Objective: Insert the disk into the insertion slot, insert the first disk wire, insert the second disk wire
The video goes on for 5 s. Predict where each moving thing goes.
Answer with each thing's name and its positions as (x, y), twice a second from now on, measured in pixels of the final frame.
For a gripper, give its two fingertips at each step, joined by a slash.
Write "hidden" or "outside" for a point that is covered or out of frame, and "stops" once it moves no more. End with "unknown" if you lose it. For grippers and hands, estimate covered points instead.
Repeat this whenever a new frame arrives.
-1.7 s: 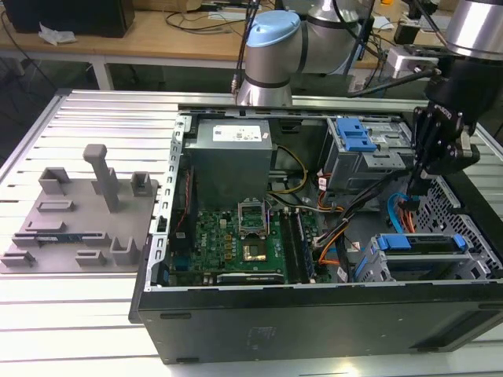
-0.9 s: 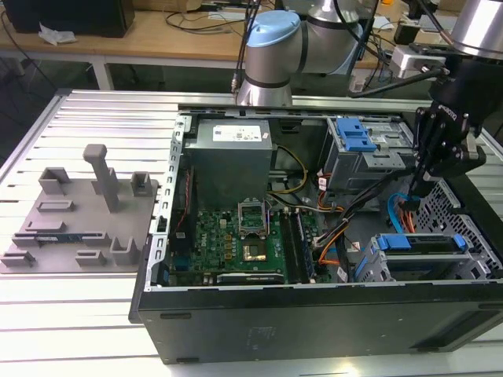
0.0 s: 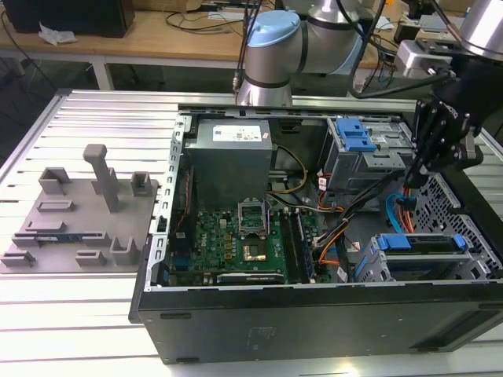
orange and red power cable with black connector: (406, 205) (409, 211) (411, 215) (413, 216) (413, 216) (414, 216) (415, 217) stops
gripper: (416, 178)/(417, 181) (420, 185)/(422, 188) (428, 194)/(430, 198) (430, 198)/(432, 201) (432, 198)/(434, 201) (433, 198)/(435, 202) (434, 200)/(436, 204) (439, 207)/(441, 211) stops

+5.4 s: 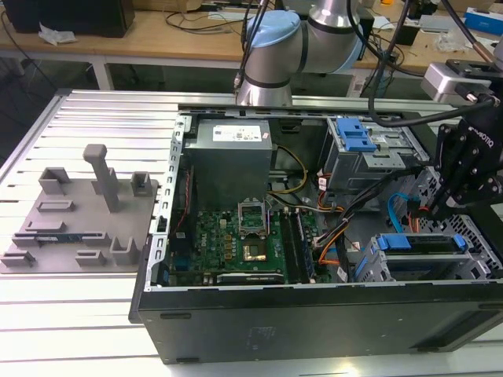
gripper: (441, 209)/(443, 213) (441, 210)/(444, 213) (442, 210)/(444, 214) (443, 212)/(445, 215) (442, 212)/(445, 216) (443, 213)/(445, 217) (444, 215)/(446, 219) (446, 218)/(448, 222) (446, 219)/(448, 223) stops

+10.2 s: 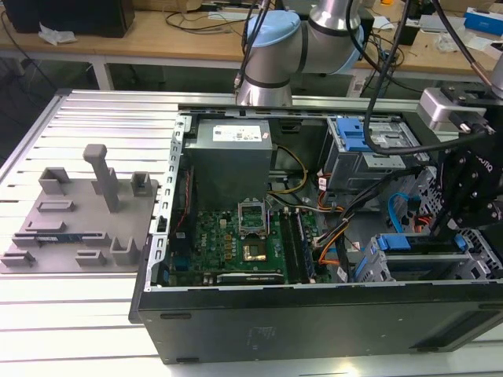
gripper: (443, 230)/(445, 234) (443, 231)/(445, 235) (441, 228)/(447, 238) (451, 204)/(461, 220) (454, 191)/(465, 206) (454, 191)/(465, 206) (455, 191)/(466, 207) (455, 192)/(466, 207) (455, 192)/(466, 207) (450, 184)/(460, 198) (440, 186)/(450, 199)

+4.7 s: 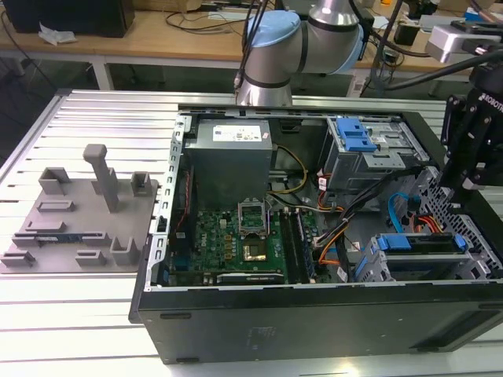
gripper: (448, 185)/(459, 199) (431, 184)/(441, 198) (424, 187)/(434, 200) (420, 192)/(429, 205) (417, 196)/(426, 209) (416, 197)/(425, 209) stops

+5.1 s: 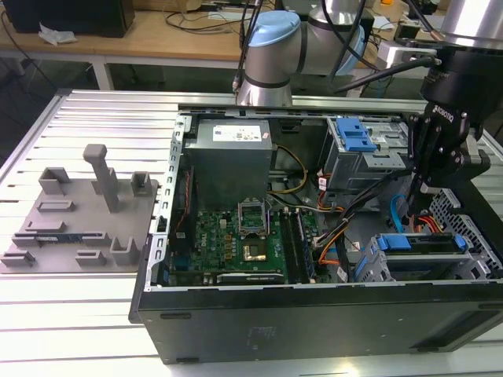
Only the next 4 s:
gripper: (417, 201)/(421, 207) (418, 202)/(420, 205) (419, 203)/(420, 206) (421, 206)/(423, 209) (424, 210)/(426, 213) (421, 204)/(423, 208) (421, 206)/(423, 210) (423, 209)/(425, 213) (424, 212)/(426, 216)

